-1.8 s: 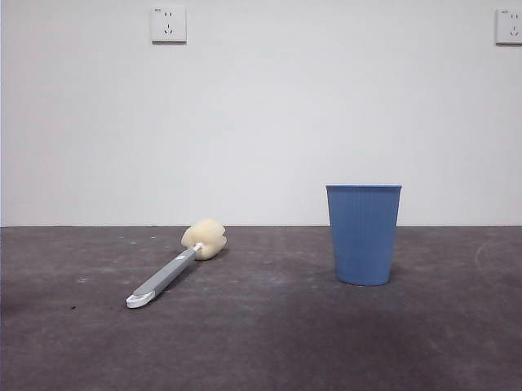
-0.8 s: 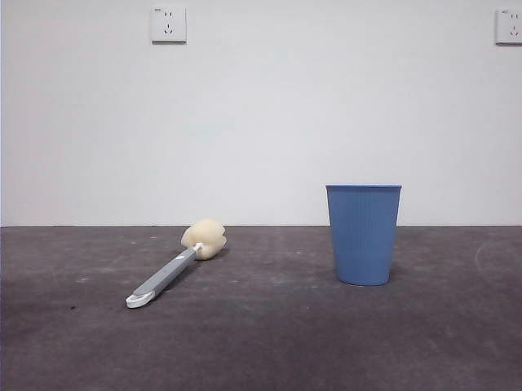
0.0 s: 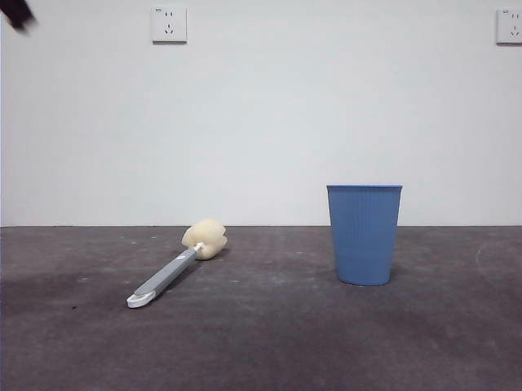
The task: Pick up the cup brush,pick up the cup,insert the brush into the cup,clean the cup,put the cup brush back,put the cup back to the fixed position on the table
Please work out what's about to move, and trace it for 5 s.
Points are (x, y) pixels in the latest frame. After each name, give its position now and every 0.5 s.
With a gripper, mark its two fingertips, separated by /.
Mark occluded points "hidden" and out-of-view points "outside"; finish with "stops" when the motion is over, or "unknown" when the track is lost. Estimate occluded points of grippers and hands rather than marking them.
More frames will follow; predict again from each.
sponge cup brush with grey handle: (179, 262) (179, 262) (183, 262) (188, 233) (163, 108) (130, 87) (126, 92) (128, 94) (133, 109) (143, 134) (171, 139)
blue ribbed plastic cup: (364, 233) (364, 233) (364, 233) (364, 233) (364, 233) (364, 233) (364, 233) (365, 226) (382, 195) (427, 171) (417, 163)
left gripper: (0, 39)/(28, 30) (108, 227)/(182, 227) (122, 288)/(181, 297) (139, 261)/(154, 267) (106, 126)/(119, 133) (59, 102)/(71, 107) (51, 106)/(64, 111) (49, 107)/(61, 112) (41, 112)/(51, 116) outside outside
right gripper: outside outside outside outside (422, 104)/(496, 162) (347, 220)/(424, 236) (332, 228)/(400, 240) (329, 228)/(390, 236) (353, 210)/(404, 211) (419, 212)/(444, 198) (425, 213)/(440, 195)

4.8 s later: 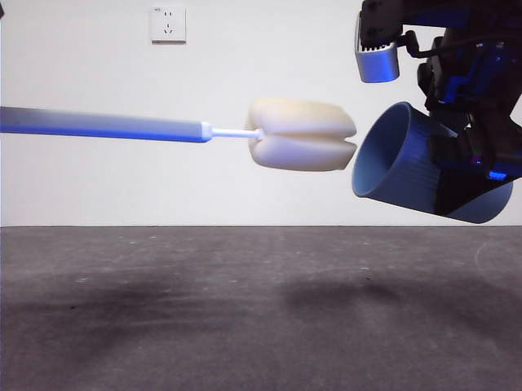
sponge cup brush with grey handle: (159, 129) (186, 150) (202, 151) (207, 170) (150, 164) (173, 163) (198, 193) (151, 164) (105, 97) (56, 57) (155, 97)
blue ribbed plastic cup: (428, 165) (402, 161) (369, 170) (348, 174) (345, 174) (344, 173) (349, 174) (342, 171) (349, 164) (383, 104) (422, 12)
left gripper: outside (1, 147)/(1, 151) (27, 143)/(35, 150) (49, 164)/(58, 172) outside outside (80, 213)/(86, 222) outside outside outside (121, 125)/(139, 132)
right gripper: (438, 213)/(453, 195) (410, 214)/(423, 196) (389, 227)/(387, 204) (371, 234)/(367, 209) (367, 235)/(363, 210) (367, 234)/(363, 209) (372, 234)/(367, 208) (362, 231)/(361, 206) (359, 221)/(370, 199) (366, 152)/(399, 139) outside

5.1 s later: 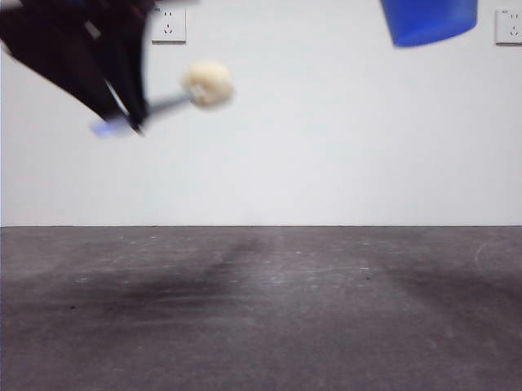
sponge cup brush with grey handle: (170, 103) (208, 223) (212, 265) stops
blue ribbed plastic cup: (427, 0) (475, 0) (466, 0) (420, 53) (385, 145) (370, 206) (365, 231) stops
left gripper: (121, 125)/(139, 132) (174, 249)/(195, 257) (169, 294)/(210, 297) (142, 229)/(215, 220) (107, 128)/(178, 105) (62, 79)/(129, 46) (44, 60)/(110, 23) (43, 61)/(107, 25) (43, 61)/(93, 34) (49, 57)/(66, 48) (51, 56)/(59, 51)
right gripper: outside outside outside outside (347, 155)/(413, 160) (337, 215)/(396, 218) (330, 243)/(391, 244) (326, 220)/(401, 230) (360, 139)/(432, 175) (423, 63)/(458, 107) (440, 81)/(449, 91)

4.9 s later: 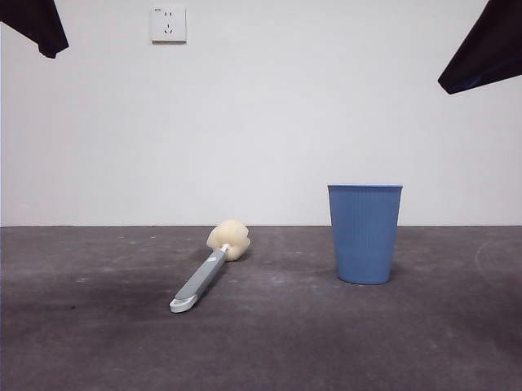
right gripper: (440, 81)/(449, 91) (440, 81)/(449, 91) (440, 81)/(449, 91) (440, 81)/(449, 91) (440, 81)/(449, 91) (440, 81)/(449, 91) (446, 75)/(454, 86) (493, 24)/(499, 34) outside outside outside

